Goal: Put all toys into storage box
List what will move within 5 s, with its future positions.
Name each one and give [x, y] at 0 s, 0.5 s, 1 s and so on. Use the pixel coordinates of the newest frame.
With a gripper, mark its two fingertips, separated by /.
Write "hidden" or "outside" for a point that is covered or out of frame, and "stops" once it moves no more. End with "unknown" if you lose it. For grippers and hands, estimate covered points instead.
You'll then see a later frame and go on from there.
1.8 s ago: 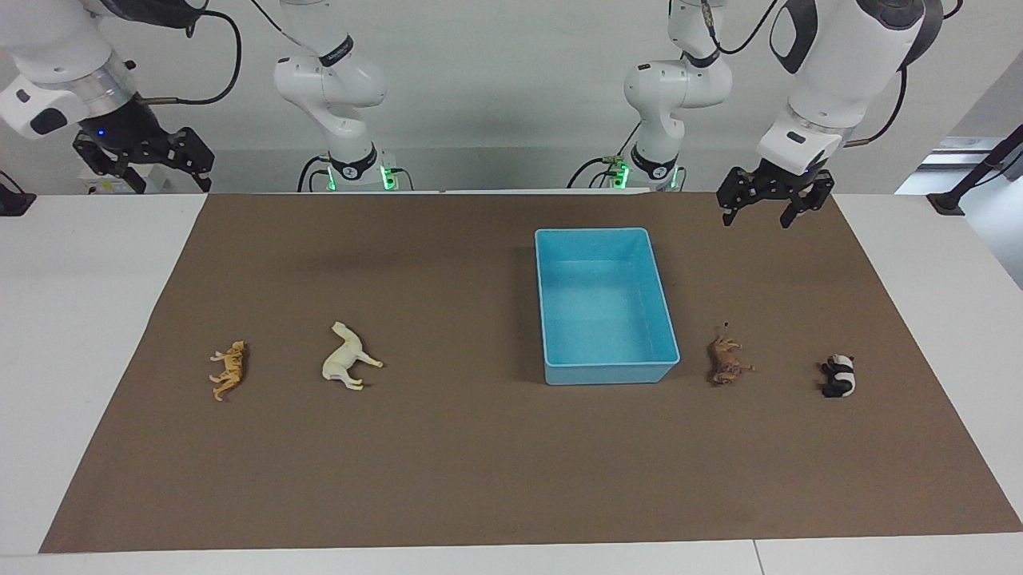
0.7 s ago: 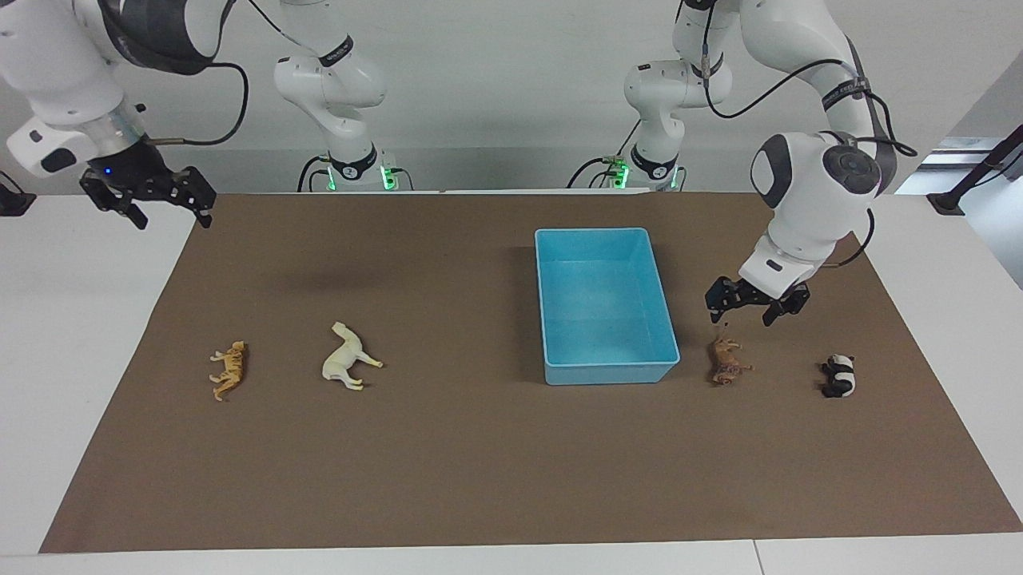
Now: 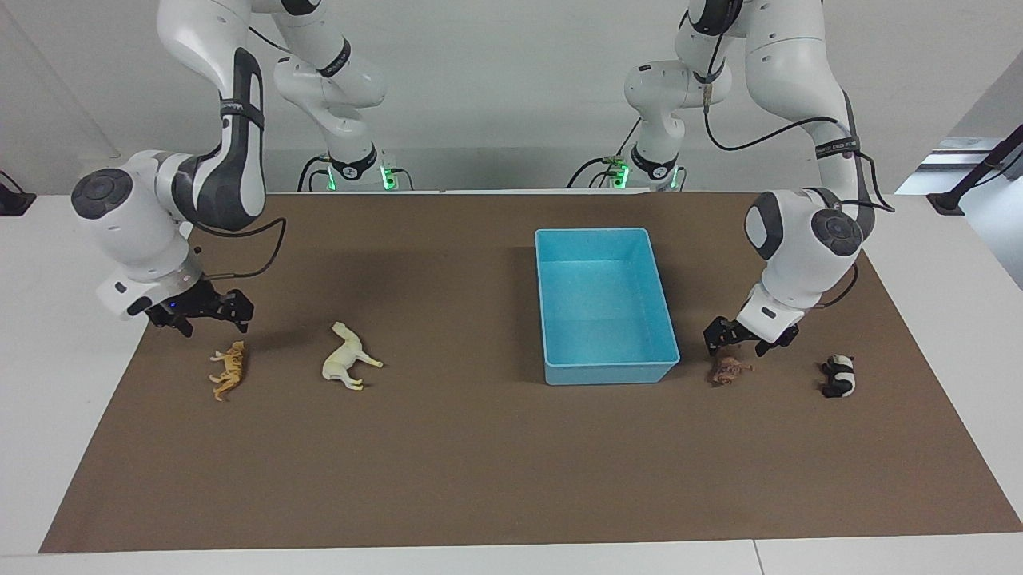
orange toy tiger: [229, 369] [229, 369] [229, 371] [226, 374] [220, 366] [253, 318] [430, 250] [562, 249] [573, 272] [558, 284] [558, 284]
brown toy lion: [727, 359] [727, 359] [727, 360] [729, 357] [671, 342] [591, 330] [588, 331] [588, 331] [590, 336] stops
robot's left gripper: [715, 353]/[758, 353] [713, 364]/[755, 364] [715, 369]/[743, 368] [718, 355]/[748, 353] [634, 293]/[668, 288] [670, 297]/[720, 294] [805, 304]/[859, 310] [813, 344]/[864, 356] [836, 364]/[888, 376] [830, 376]/[881, 386] [824, 383]/[867, 391]
robot's right gripper: [190, 335]/[242, 331] [190, 361]/[240, 355] [199, 375]/[248, 369] [218, 376]/[237, 374] [218, 372]/[235, 370] [230, 309]/[250, 306] [447, 246]/[466, 248] [573, 240]/[589, 243] [583, 270]/[608, 275] [521, 271]/[565, 290] [365, 325]/[407, 351]

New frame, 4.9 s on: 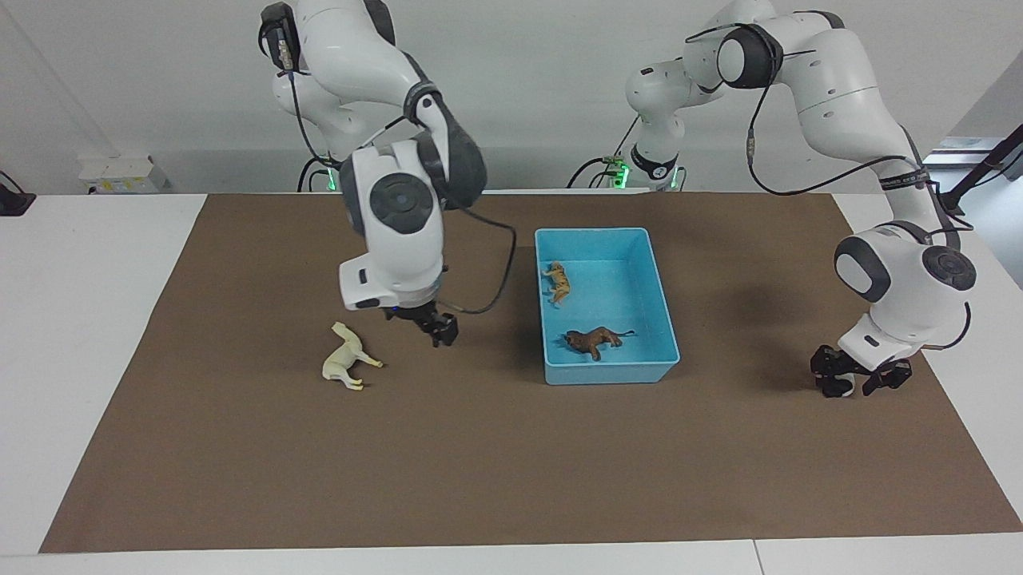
cream toy llama: [347, 358] [347, 358] [347, 358] [347, 358] [346, 361] [349, 356] [434, 303] [576, 281] [601, 307] [606, 313] [607, 313]
brown toy lion: [593, 342] [593, 342] [593, 342] [593, 342] [588, 341] [574, 340] stops
toy panda: [838, 377] [837, 377] [831, 370] [796, 345] [667, 325] [637, 342] stops
robot's left gripper: [823, 382]/[868, 391] [830, 387]/[857, 391] [831, 381]/[858, 384] [772, 345]/[800, 342] [646, 324]/[675, 319] [679, 322]/[729, 315] [758, 261]/[810, 255] [786, 195]/[838, 191] stops
robot's right gripper: [389, 319]/[433, 344] [303, 334]/[342, 359] [335, 341]/[373, 359] [320, 344]/[357, 363] [319, 354]/[355, 372] [334, 357]/[351, 363] [420, 293]/[441, 299] [588, 262]/[608, 265] [561, 254]/[606, 267] [380, 282]/[434, 292] [219, 309]/[280, 300]

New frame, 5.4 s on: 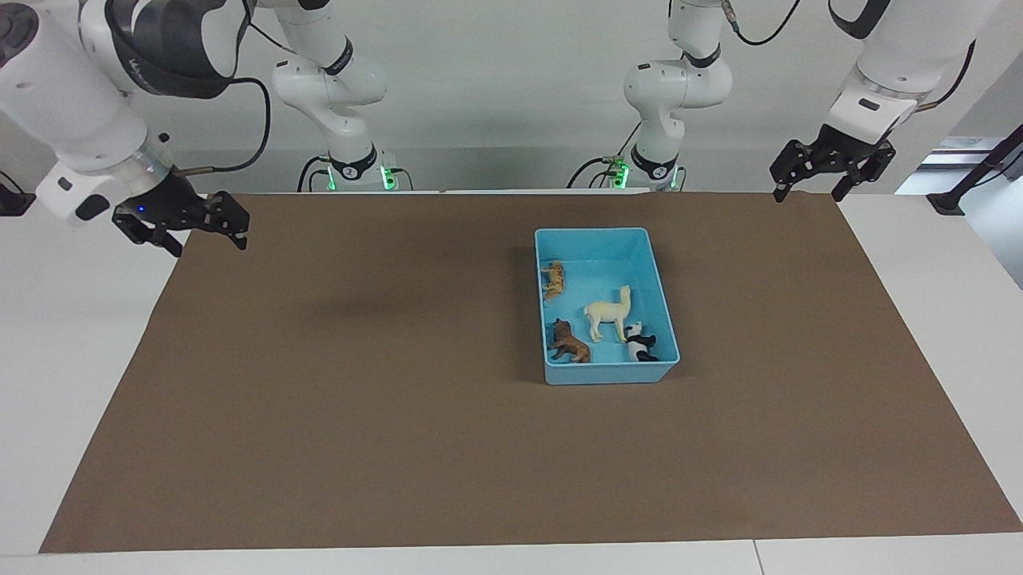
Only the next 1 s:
robot's right gripper: [181, 254]/[241, 247] [181, 199]/[239, 193] [161, 198]/[223, 196]

